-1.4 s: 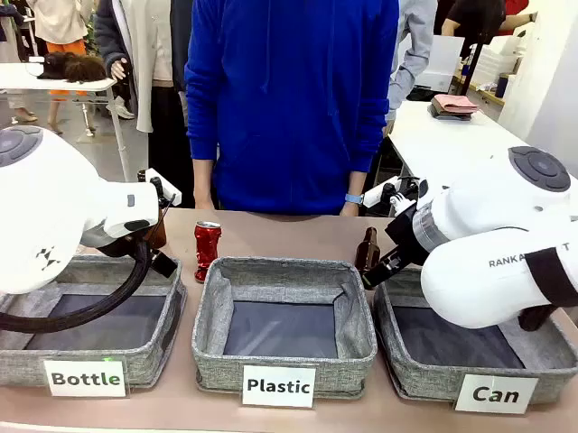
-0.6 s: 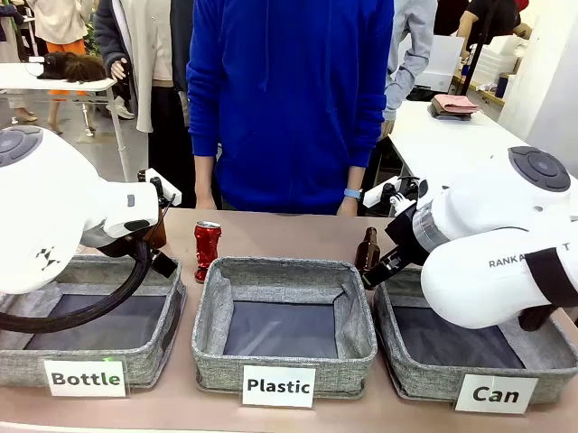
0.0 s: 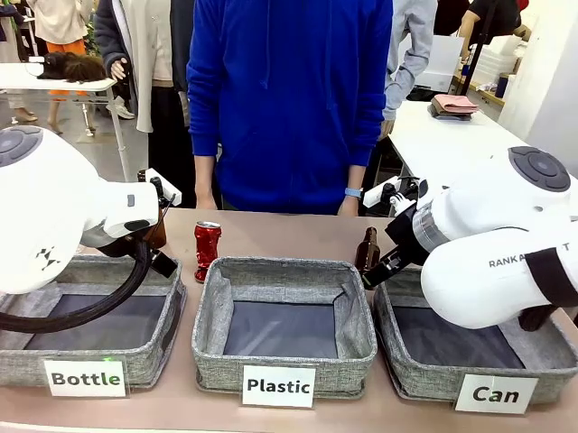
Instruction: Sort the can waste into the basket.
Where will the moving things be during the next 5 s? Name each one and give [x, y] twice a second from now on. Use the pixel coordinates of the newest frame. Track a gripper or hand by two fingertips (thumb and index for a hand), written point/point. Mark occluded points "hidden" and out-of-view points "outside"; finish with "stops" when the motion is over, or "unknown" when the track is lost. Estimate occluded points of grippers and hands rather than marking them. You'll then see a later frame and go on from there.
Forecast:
small plastic bottle with pink label and blue cap: hidden hidden hidden [81, 230] [81, 230] [81, 230] [81, 230] [81, 230] [83, 217] [113, 156] [219, 151]
hand on the left: [216, 218]/[209, 228] [216, 218]/[209, 228] [217, 218]/[210, 228] [218, 217]/[210, 227] [214, 217]/[207, 227] [210, 216]/[202, 226] [191, 211]/[178, 218] [150, 200]/[126, 200] [107, 218]/[66, 212] [133, 154]/[98, 149] [222, 137]/[226, 161]
robot's left gripper: [170, 273]/[138, 251] [170, 273]/[138, 251] [181, 261]/[148, 242] [140, 228]/[111, 218] outside outside outside outside outside stops
robot's right gripper: [401, 255]/[370, 276] [401, 255]/[370, 276] [407, 242]/[375, 261] [463, 228]/[429, 227] outside outside outside outside outside [554, 260]/[532, 256] [554, 261]/[534, 257]

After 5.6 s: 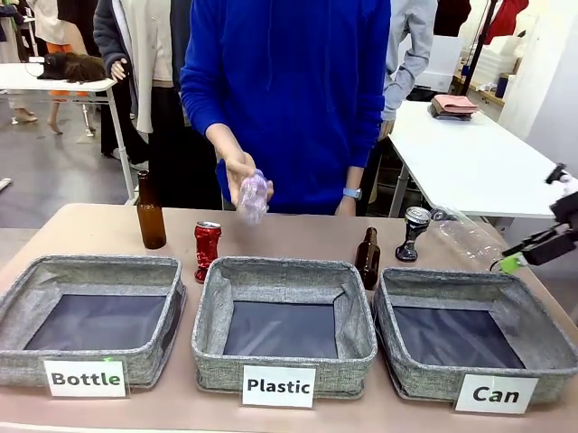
small plastic bottle with pink label and blue cap: [254, 197] [239, 252] [261, 285] [282, 318] [296, 337] stops
crushed black can: [413, 235] [413, 235] [413, 235] [413, 235] [413, 235] [412, 234] [413, 233] [421, 226] [432, 207] [513, 249] [519, 278]
hand on the left: [252, 172]/[271, 188] [248, 225]/[222, 257] [260, 205]/[247, 229] [271, 184]/[271, 201] [224, 192]/[224, 202] [200, 216]/[195, 228] [195, 216]/[191, 229] [199, 217]/[194, 228] [207, 217]/[201, 229] [217, 216]/[210, 227] [215, 216]/[208, 227]
hand on the right: [335, 221]/[340, 232] [334, 220]/[340, 231] [334, 220]/[339, 231] [333, 221]/[339, 232] [330, 221]/[335, 232] [318, 220]/[323, 231] [318, 218]/[323, 229] [320, 217]/[327, 228] [324, 215]/[333, 225] [400, 196]/[424, 207] [451, 245]/[504, 243]
robot's right gripper: [505, 257]/[501, 265] [460, 250]/[458, 259] [442, 237]/[440, 252] [431, 226]/[426, 243] [422, 226]/[416, 242] [408, 225]/[404, 237] [403, 229]/[401, 236] [400, 231]/[400, 234] [411, 213]/[411, 213] [481, 273]/[481, 273] [511, 313]/[511, 313]

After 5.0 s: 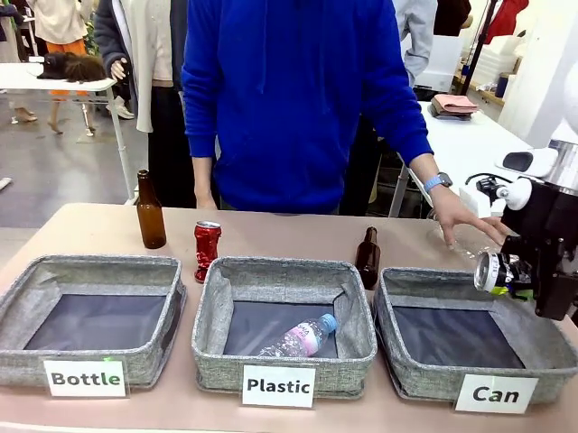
crushed black can: [519, 278] [521, 277] [504, 307] [480, 334] [492, 338] stops
large clear plastic bottle: [469, 239] [446, 227] [359, 204] [295, 207] [289, 268] [277, 320] stops
hand on the left: [215, 216]/[208, 227] [214, 216]/[207, 227] [214, 216]/[207, 227] [213, 216]/[206, 226] [215, 215]/[208, 226] [215, 215]/[208, 226] [212, 216]/[206, 228] [204, 218]/[200, 229] [199, 217]/[193, 229] [196, 218]/[190, 229] [202, 216]/[196, 228]
hand on the right: [451, 245]/[504, 243] [437, 227]/[498, 235] [348, 187]/[392, 218] [300, 191]/[322, 244] [299, 245]/[339, 289] [293, 263]/[335, 295] [301, 227]/[321, 262] [312, 191]/[317, 200] [319, 218]/[324, 229] [319, 226]/[324, 236] [321, 225]/[326, 235]
robot's left gripper: outside outside outside outside outside outside outside outside outside outside [32, 143]/[50, 166]
robot's right gripper: [511, 313]/[511, 313] [504, 286]/[526, 316] [500, 280]/[520, 312] [499, 276]/[519, 310] [501, 260]/[511, 267] [516, 216]/[529, 180] [511, 207]/[526, 165] stops

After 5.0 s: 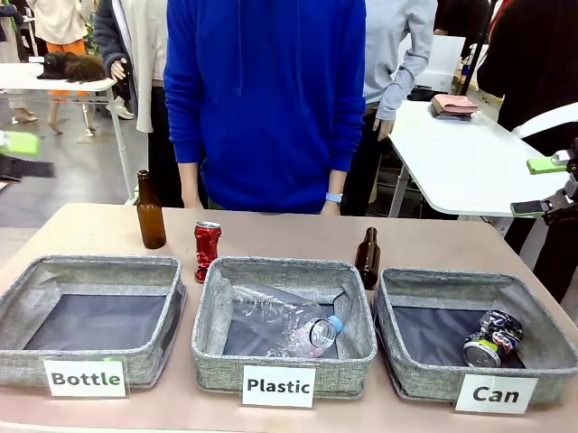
amber glass bottle: [150, 213] [150, 213] [150, 213] [150, 213] [157, 205] [144, 219] [113, 249] [92, 277] [86, 299] [82, 313] [82, 313]
hand on the left: [202, 216]/[196, 228] [223, 214]/[215, 223] [239, 198]/[238, 208] [189, 217]/[158, 221] [170, 205]/[140, 218] [154, 207]/[126, 229] [127, 233]/[89, 256] [115, 251]/[69, 272] [128, 255]/[76, 272] [172, 230]/[136, 242] [219, 200]/[213, 210]
hand on the right: [321, 225]/[326, 235] [331, 226]/[337, 236] [339, 228]/[343, 238] [335, 227]/[341, 237] [334, 226]/[340, 236] [335, 226]/[340, 236] [336, 226]/[342, 236] [337, 225]/[342, 236] [336, 224]/[341, 235] [331, 225]/[337, 235] [323, 225]/[329, 235]
robot's left gripper: [32, 143]/[50, 166] [98, 217]/[95, 202] [105, 222]/[94, 209] [107, 221]/[88, 205] outside outside outside outside outside outside outside

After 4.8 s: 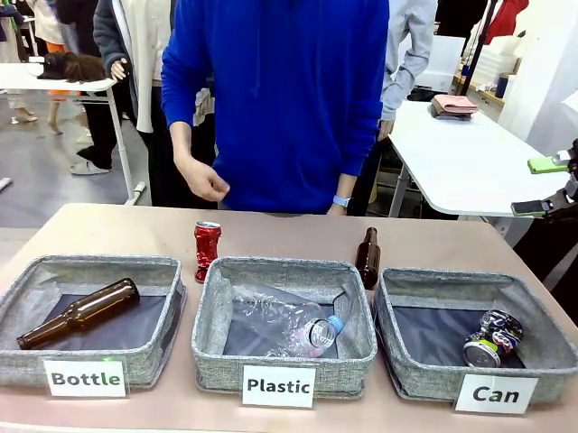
dark brown glass bottle: [368, 259] [368, 259] [368, 259] [368, 259] [368, 259] [368, 259] [368, 259] [368, 259] [368, 259] [343, 218] [319, 177]
hand on the left: [227, 189]/[220, 198] [207, 216]/[201, 228] [203, 217]/[197, 229] [198, 217]/[193, 229] [198, 218]/[192, 229] [213, 218]/[207, 229] [220, 217]/[214, 229] [222, 216]/[216, 227] [225, 215]/[219, 226] stops
hand on the right: [326, 226]/[331, 236] [319, 223]/[324, 234] [319, 223]/[325, 234] [320, 223]/[326, 234] [321, 222]/[327, 232] [325, 216]/[333, 226] [333, 225]/[345, 234] [344, 243]/[362, 251] [355, 262]/[378, 268] [343, 221]/[353, 232] [331, 180]/[327, 196]
robot's left gripper: outside [52, 230]/[49, 207] [136, 248]/[132, 221] [174, 239]/[170, 217] [174, 238]/[170, 217] [187, 254]/[187, 231] [192, 254]/[193, 233] [200, 252]/[199, 233] [211, 257]/[211, 239] [217, 260]/[218, 246] [225, 255]/[225, 251]

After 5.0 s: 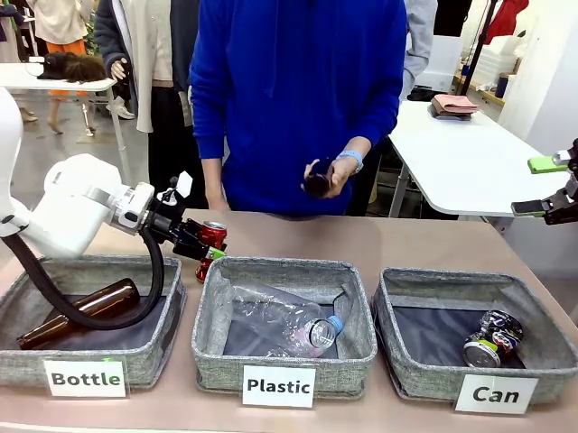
crushed red can: [210, 251] [209, 246] [175, 226] [108, 189] hidden hidden hidden [5, 161] [89, 185] [229, 225] [369, 265]
dark brown glass bottle: [319, 177] [301, 165] [276, 164] [232, 192] [164, 275] [127, 326] stops
hand on the left: [228, 213]/[222, 225] [271, 166]/[271, 199] [280, 146]/[276, 184] [238, 177]/[213, 199] [186, 257]/[142, 277] [152, 308]/[106, 317] [190, 232]/[177, 239] [210, 199]/[208, 211] [203, 214]/[197, 226] [198, 216]/[193, 228] [194, 219]/[189, 230]
hand on the right: [331, 180]/[327, 196] [310, 178]/[314, 186] [306, 185]/[315, 189] [327, 205]/[335, 208] [339, 213]/[346, 220] [343, 219]/[349, 228] [336, 220]/[341, 231] [324, 222]/[329, 232] outside outside outside
robot's left gripper: [225, 255]/[225, 251] [227, 256]/[228, 251] [206, 226]/[207, 222] [100, 200]/[105, 194] outside outside outside outside [165, 168]/[166, 161] [327, 198]/[327, 191] [409, 275]/[410, 265]

